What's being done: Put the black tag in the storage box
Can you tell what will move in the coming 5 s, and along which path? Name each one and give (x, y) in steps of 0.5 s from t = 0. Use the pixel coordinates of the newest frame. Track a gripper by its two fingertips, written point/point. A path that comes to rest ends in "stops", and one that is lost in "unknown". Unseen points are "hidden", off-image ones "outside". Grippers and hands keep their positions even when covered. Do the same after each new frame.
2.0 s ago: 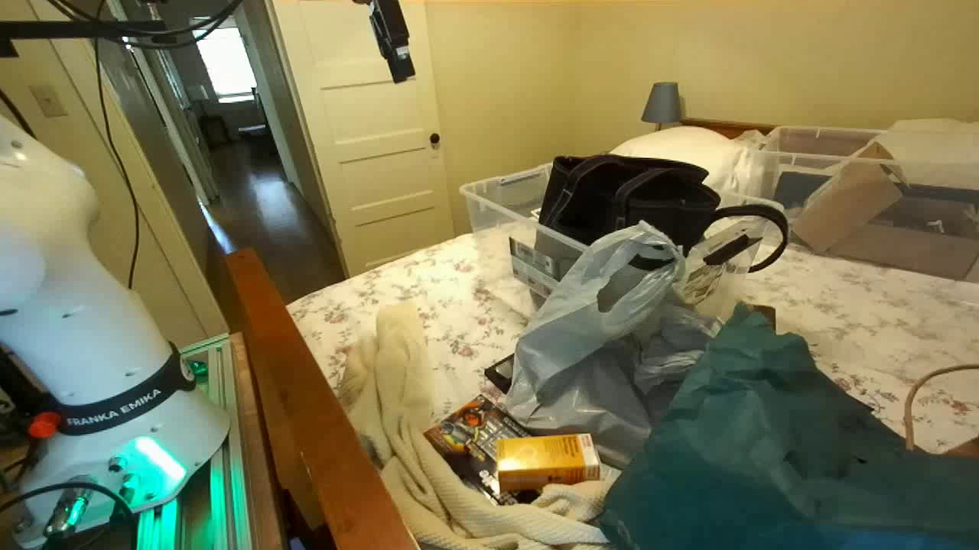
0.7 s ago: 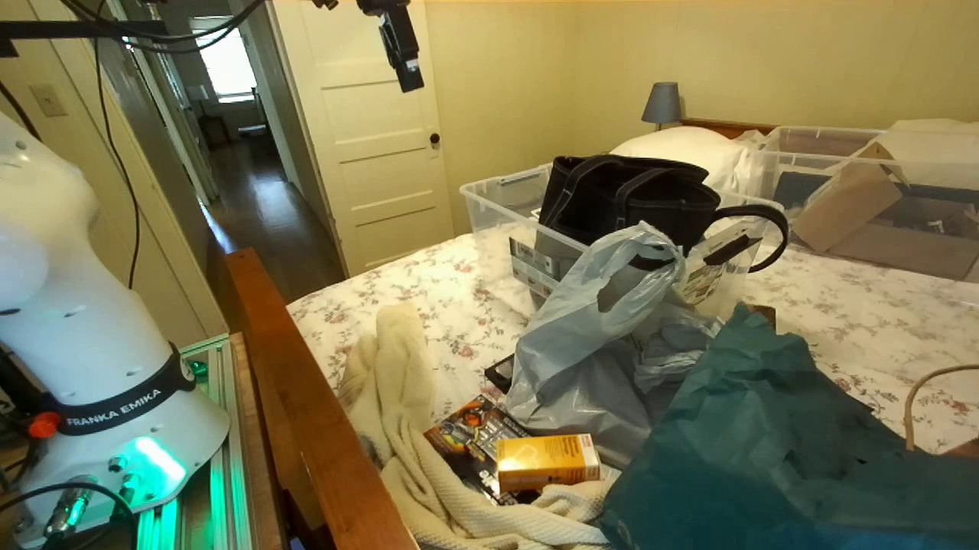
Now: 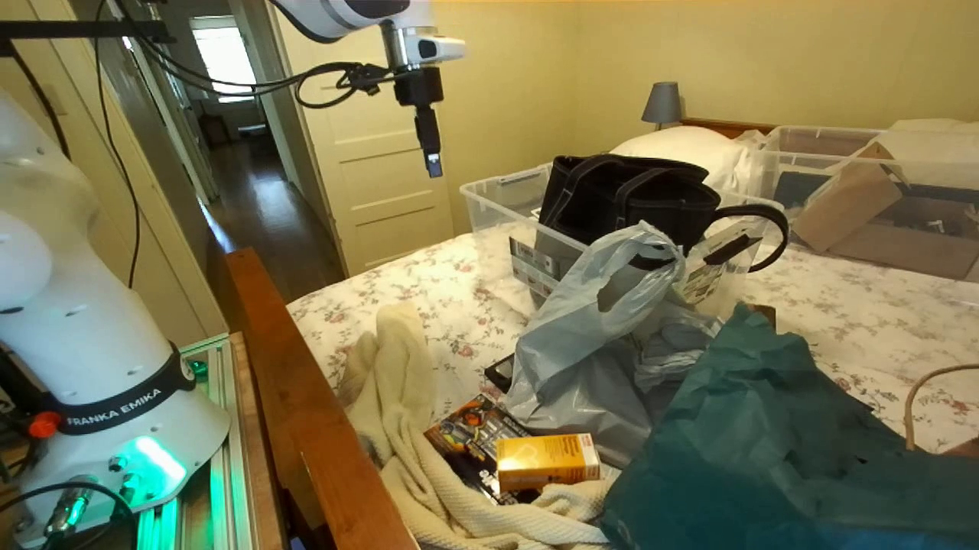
gripper: (437, 174)/(434, 168) (447, 226)/(446, 215) (446, 225)/(445, 214) (446, 225)/(445, 214) (446, 225)/(445, 214) (446, 225)/(445, 214) (457, 243)/(451, 231) (505, 278)/(488, 262) (518, 294)/(499, 277) (522, 305)/(504, 286) (527, 345)/(504, 317)

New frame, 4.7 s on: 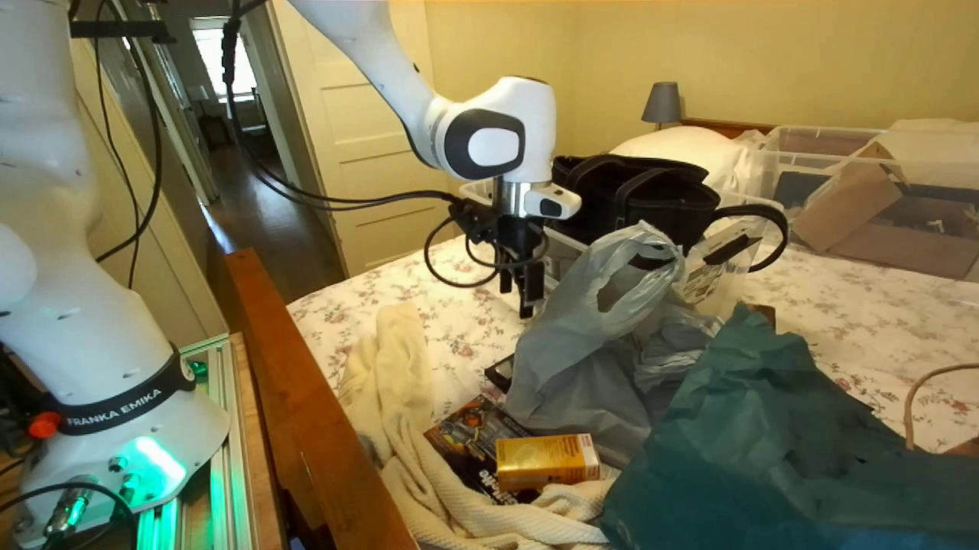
gripper: (525, 317)/(507, 295) (522, 357)/(497, 328) (496, 375)/(471, 346) (504, 377)/(484, 344) (522, 378)/(503, 346) (520, 376)/(507, 353) (522, 375)/(509, 353) (521, 376)/(502, 346) (517, 379)/(501, 355) stops

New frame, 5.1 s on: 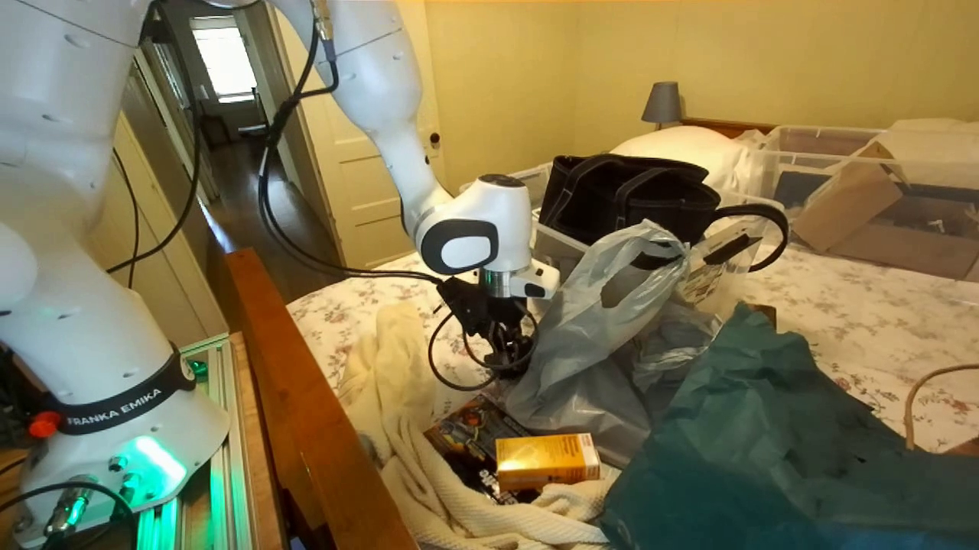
gripper: (514, 376)/(499, 357) (510, 352)/(489, 340) (519, 340)/(496, 330) (520, 341)/(498, 330) (529, 341)/(496, 325) (543, 343)/(508, 326) (544, 338)/(507, 322) (545, 338)/(507, 322) (541, 343)/(511, 330) (530, 346)/(520, 341) (527, 345)/(521, 342)

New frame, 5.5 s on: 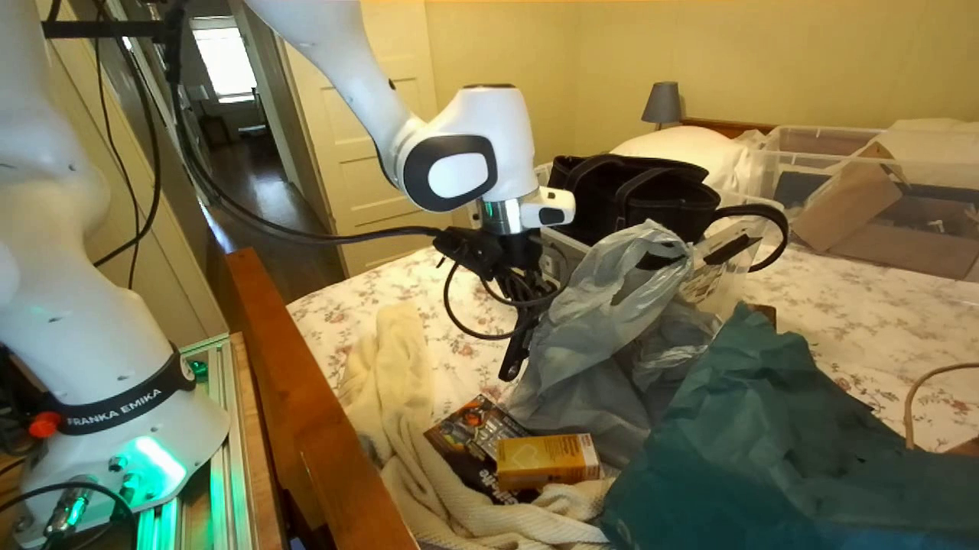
black tag: (522, 336) (524, 289) (526, 242) (523, 190) (522, 163) (525, 159) (529, 157) (533, 155) (542, 157) (560, 167) (577, 187)
gripper: (533, 327)/(527, 323) (534, 288)/(529, 285) (535, 231)/(529, 229) (529, 182)/(523, 181) (527, 155)/(521, 154) (530, 153)/(524, 153) (531, 153)/(524, 152) (533, 152)/(527, 152) (549, 144)/(541, 145) (567, 149)/(559, 151) (586, 163)/(578, 164)

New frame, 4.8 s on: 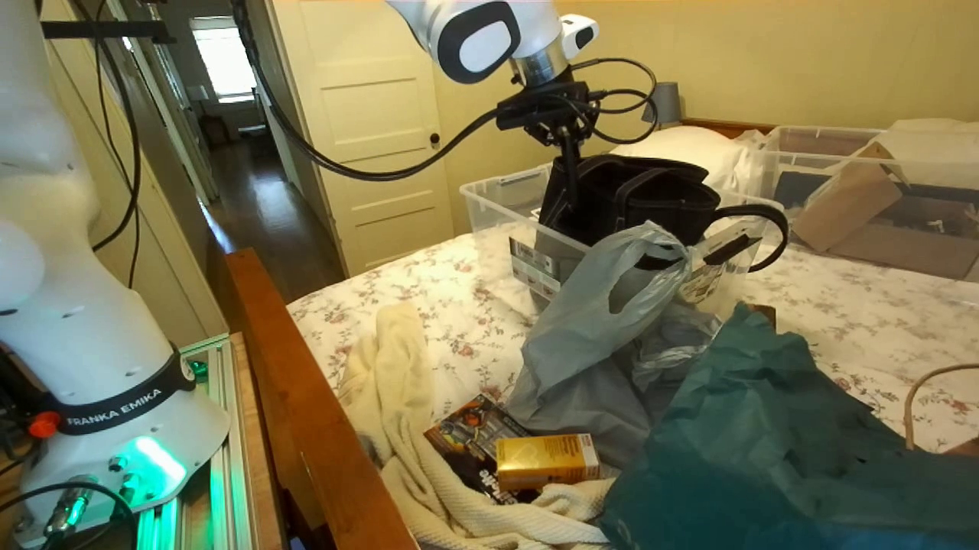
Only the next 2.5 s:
black tag: (572, 177) (583, 201) (589, 219) (592, 225) hidden hidden
gripper: (579, 155)/(571, 157) (593, 172)/(584, 174) (594, 201)/(586, 202) (605, 206)/(582, 208) (627, 190)/(581, 194) (632, 176)/(585, 180)

